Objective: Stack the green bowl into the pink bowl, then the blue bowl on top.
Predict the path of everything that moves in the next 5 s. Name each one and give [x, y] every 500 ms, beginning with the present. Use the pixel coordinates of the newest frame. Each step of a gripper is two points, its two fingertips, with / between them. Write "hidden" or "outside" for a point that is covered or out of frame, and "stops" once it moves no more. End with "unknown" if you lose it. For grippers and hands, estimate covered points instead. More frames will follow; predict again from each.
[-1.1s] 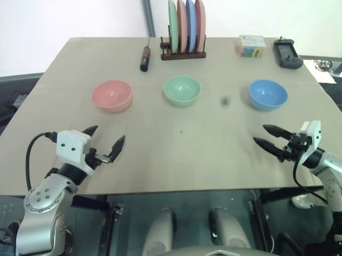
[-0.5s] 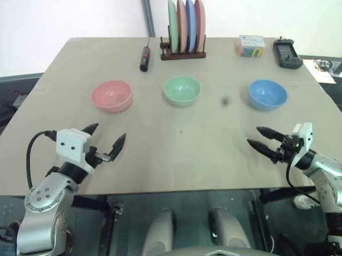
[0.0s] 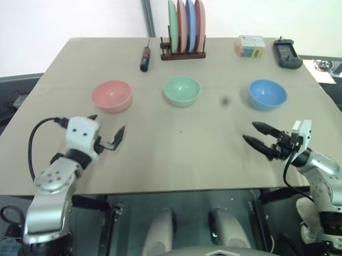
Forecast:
pink bowl: [112, 97] [113, 96] [114, 95] [115, 94] [168, 116] [183, 121] [183, 121] [180, 122] [178, 122] stops
green bowl: [182, 91] [182, 91] [182, 91] [182, 91] [182, 91] [182, 91] [182, 91] [182, 91] [182, 91] [181, 89] [178, 79]
left gripper: [97, 115]/[125, 126] [108, 107]/[129, 117] [118, 105]/[130, 113] [127, 103]/[132, 108] [170, 127]/[173, 132] [181, 123]/[184, 141] [164, 102]/[176, 126] [119, 108]/[143, 118] [100, 130]/[129, 135] [98, 133]/[127, 137] [101, 130]/[130, 136]
right gripper: [243, 135]/[252, 123] [237, 130]/[246, 115] [234, 127]/[245, 112] [232, 125]/[243, 109] [230, 125]/[240, 109] [228, 125]/[239, 110] [227, 127]/[237, 115] [206, 107]/[211, 90] [188, 108]/[186, 91] [187, 107]/[185, 96] [184, 101]/[185, 98]

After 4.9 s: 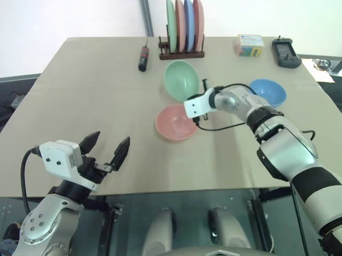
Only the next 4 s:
green bowl: [182, 81] [162, 73] [172, 117] [176, 119] stops
blue bowl: [268, 95] [268, 95] [268, 95] [268, 95] [268, 94] [240, 91] [191, 86] [178, 98] [177, 117]
left gripper: [100, 131]/[129, 137] [107, 127]/[135, 135] [118, 120]/[142, 130] [143, 108]/[164, 122] [154, 101]/[173, 118] [147, 106]/[166, 121] [131, 115]/[151, 129] [122, 124]/[144, 136] [118, 135]/[140, 147]
right gripper: [186, 102]/[187, 99] [178, 99]/[177, 95] [194, 120]/[186, 97] [242, 96]/[253, 76] [254, 108]/[259, 98] [231, 110]/[237, 102] [189, 111]/[199, 98] [197, 119]/[207, 104] [231, 128]/[237, 113]

